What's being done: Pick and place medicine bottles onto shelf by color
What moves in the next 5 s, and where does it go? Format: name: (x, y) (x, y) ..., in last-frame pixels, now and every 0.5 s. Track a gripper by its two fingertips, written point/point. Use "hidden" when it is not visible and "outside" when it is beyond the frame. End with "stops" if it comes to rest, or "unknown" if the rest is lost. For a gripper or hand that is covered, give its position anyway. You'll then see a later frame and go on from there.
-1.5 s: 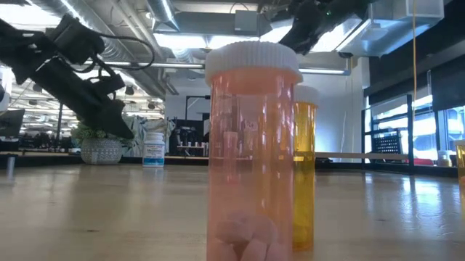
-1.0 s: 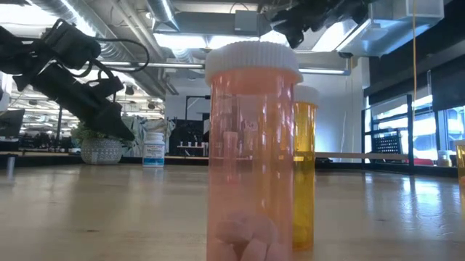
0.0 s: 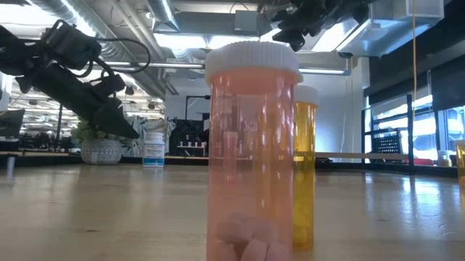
white medicine bottle with blue label: (153, 149) (153, 149) (153, 149) (155, 149) (166, 150) (168, 150) (169, 150) (171, 150) (173, 150) (180, 151) (182, 151)
robot's left gripper: (135, 135)/(138, 135) (134, 135)/(137, 136) (134, 142)/(140, 143) (142, 149)/(149, 150) (155, 148)/(161, 149) (152, 148)/(159, 149) (153, 148)/(159, 149) (155, 148)/(160, 149) (162, 154)/(167, 156) (169, 150)/(173, 150) (166, 149)/(171, 150)

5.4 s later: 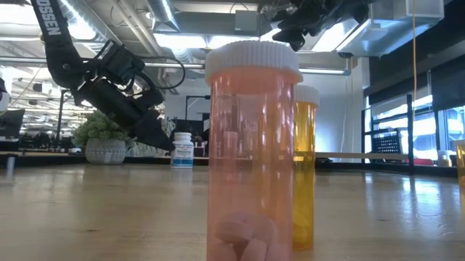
white medicine bottle with blue label: (182, 151) (182, 151) (183, 151) (184, 151) (184, 151) (181, 147) (176, 141) (172, 130) (173, 96) (174, 62) (187, 63)
robot's left gripper: (170, 148)/(174, 148) (170, 150)/(175, 150) (177, 153)/(182, 153) (177, 154)/(182, 154) (177, 154)/(181, 154) (177, 154)/(181, 153) (179, 145)/(183, 144) (161, 130)/(163, 128) (162, 85)/(163, 83) (170, 65)/(172, 64) (178, 66)/(180, 64)
robot's right gripper: (278, 27)/(272, 38) (278, 27)/(272, 38) (278, 27)/(272, 38) (278, 27)/(272, 38) (278, 27)/(272, 38) (278, 27)/(272, 38) (278, 27)/(272, 38) (278, 27)/(272, 38) (278, 27)/(272, 38) (271, 24)/(269, 37) (256, 10)/(254, 19)

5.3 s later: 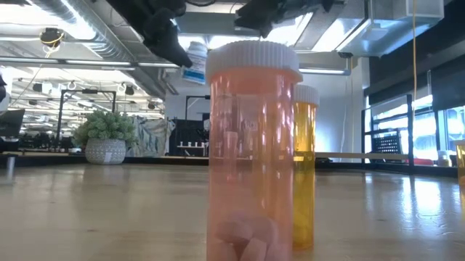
robot's right gripper: (238, 13)/(235, 23) (227, 26)/(226, 36) (225, 24)/(223, 34) (211, 42)/(210, 50) (206, 42)/(205, 50) (205, 39)/(203, 46) (206, 40)/(203, 47) (201, 51)/(198, 58) (195, 49)/(194, 55) stops

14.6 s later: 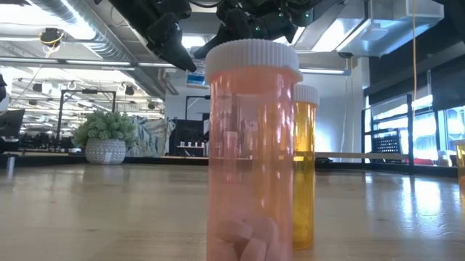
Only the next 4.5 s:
white medicine bottle with blue label: (198, 68) (199, 68) (199, 69) (201, 71) (203, 74) (206, 76) (210, 73) (226, 64) (260, 52) (291, 44)
robot's right gripper: (196, 56)/(197, 61) (196, 56)/(197, 61) (196, 56)/(197, 61) (196, 56)/(197, 61) (200, 62)/(201, 67) (203, 66)/(203, 71) (205, 64)/(207, 70) (216, 59)/(216, 66) (250, 36)/(251, 43) (286, 32)/(287, 37)

